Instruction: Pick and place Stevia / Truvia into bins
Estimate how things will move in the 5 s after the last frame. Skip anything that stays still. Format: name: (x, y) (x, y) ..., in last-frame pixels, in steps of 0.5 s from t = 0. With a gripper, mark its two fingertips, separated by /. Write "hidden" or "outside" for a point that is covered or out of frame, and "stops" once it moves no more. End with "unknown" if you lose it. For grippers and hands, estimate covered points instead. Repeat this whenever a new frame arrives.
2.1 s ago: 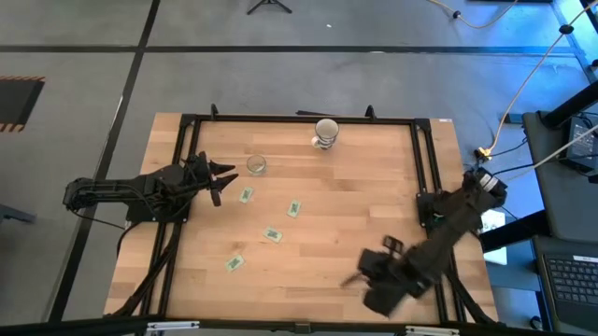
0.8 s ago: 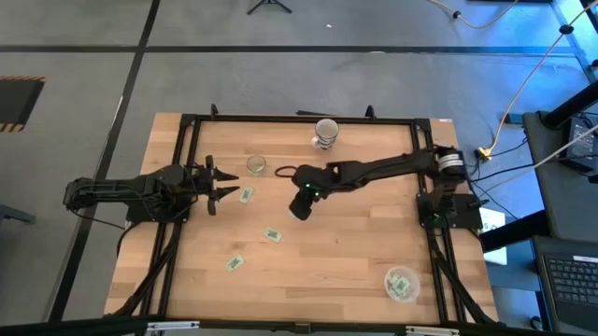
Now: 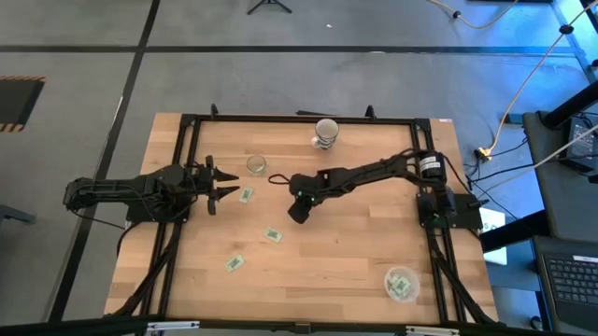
robot's left gripper: (239, 178)/(240, 187) (239, 178)/(240, 186) (249, 193)/(248, 201) (266, 204)/(265, 210) (282, 216)/(280, 222) (289, 218)/(287, 223) (287, 220)/(287, 222) stops

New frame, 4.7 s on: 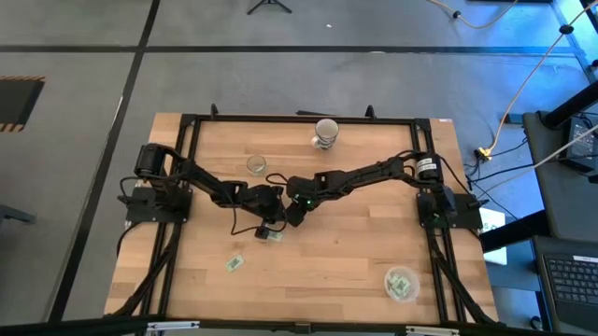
robot's left gripper: (286, 222)/(286, 222) (286, 223)/(286, 223) (285, 225)/(285, 225) (285, 225)/(285, 225) (285, 225)/(285, 225) (284, 218)/(283, 221) (283, 205)/(282, 209) (285, 215)/(285, 216) stops

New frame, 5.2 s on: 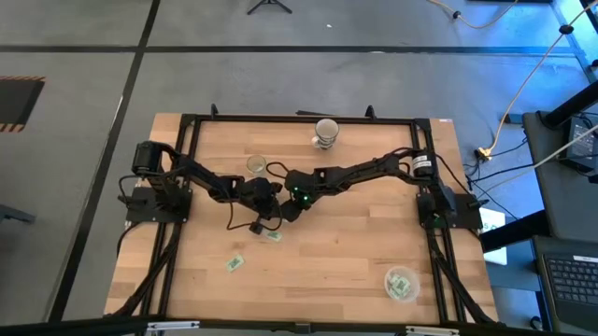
robot's left gripper: (285, 218)/(285, 218) (286, 216)/(286, 217) (283, 200)/(281, 206) (281, 195)/(280, 201) (281, 196)/(280, 201) (281, 196)/(280, 201) (280, 196)/(280, 201) (279, 198)/(279, 203) (265, 223)/(264, 227) (244, 244)/(242, 248) (238, 256)/(235, 263)
robot's right gripper: (288, 212)/(291, 209) (289, 210)/(289, 210) (305, 198)/(305, 198) (365, 237)/(365, 237) (397, 272)/(397, 272) (401, 276)/(401, 276) (397, 278)/(398, 277) (404, 283)/(409, 280) (367, 260)/(372, 255) (327, 244)/(329, 238) (324, 243)/(327, 237)

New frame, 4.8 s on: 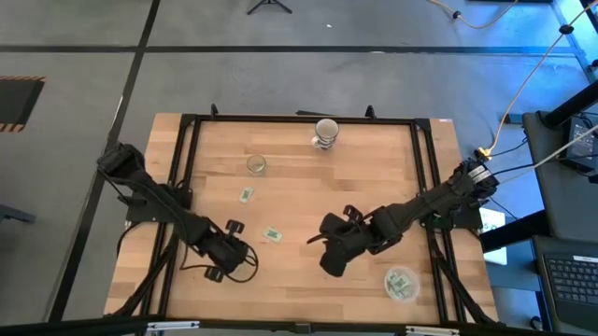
green sweetener packet: hidden hidden hidden hidden (235, 260) (242, 260) (262, 261) (279, 262) (282, 263) stops
robot's left gripper: (239, 252)/(236, 259) (235, 262)/(231, 270) (234, 267)/(231, 274) (234, 267)/(233, 270) (234, 266)/(233, 268) (234, 266)/(234, 266) (265, 261)/(265, 261) (274, 266)/(274, 266) stops
robot's right gripper: (324, 242)/(327, 237) (324, 242)/(327, 237) (324, 242)/(327, 236) (324, 242)/(327, 236) (324, 242)/(327, 237) (321, 249)/(323, 244) (305, 260)/(304, 253) (295, 262)/(293, 255) (290, 263)/(288, 255) (289, 265)/(287, 258) (288, 262)/(287, 261)

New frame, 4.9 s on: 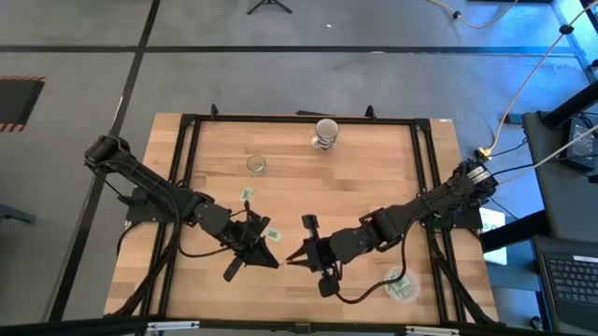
green sweetener packet: (285, 262) hidden hidden hidden hidden hidden hidden hidden hidden (399, 285) (399, 285)
robot's left gripper: (278, 265)/(278, 265) (279, 264)/(277, 268) (278, 253)/(274, 263) (283, 232)/(282, 241) (280, 231)/(279, 239) (272, 226)/(271, 232) (269, 228)/(265, 235) (267, 230)/(265, 235) (266, 232)/(265, 235) (269, 228)/(266, 233) (272, 227)/(271, 232)
robot's right gripper: (288, 264)/(287, 260) (288, 262)/(288, 262) (339, 260)/(340, 259) (402, 285)/(402, 284) (403, 280)/(404, 279) (399, 284)/(405, 278) (396, 288)/(402, 282) (396, 288)/(402, 282) (391, 294)/(396, 288) (359, 282)/(364, 274) (351, 260)/(355, 252)

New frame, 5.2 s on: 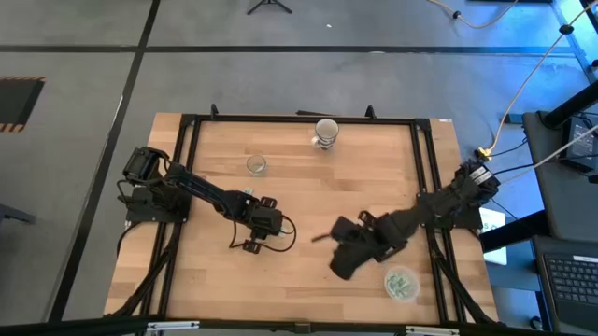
robot's left gripper: (272, 229)/(271, 232) (272, 230)/(272, 231) (275, 232)/(275, 232) (280, 234)/(280, 234) (280, 234)/(280, 234) (280, 235)/(280, 235) (280, 237)/(280, 237) (282, 234)/(282, 234) (282, 233)/(282, 233) (285, 231)/(285, 231) (289, 230)/(289, 230)
robot's right gripper: (339, 247)/(343, 240) (309, 237)/(313, 233) (301, 220)/(306, 217) (298, 226)/(302, 224) (291, 230)/(295, 228) (294, 225)/(298, 223) (295, 225)/(298, 223) (295, 228)/(299, 226) (297, 234)/(300, 232) stops

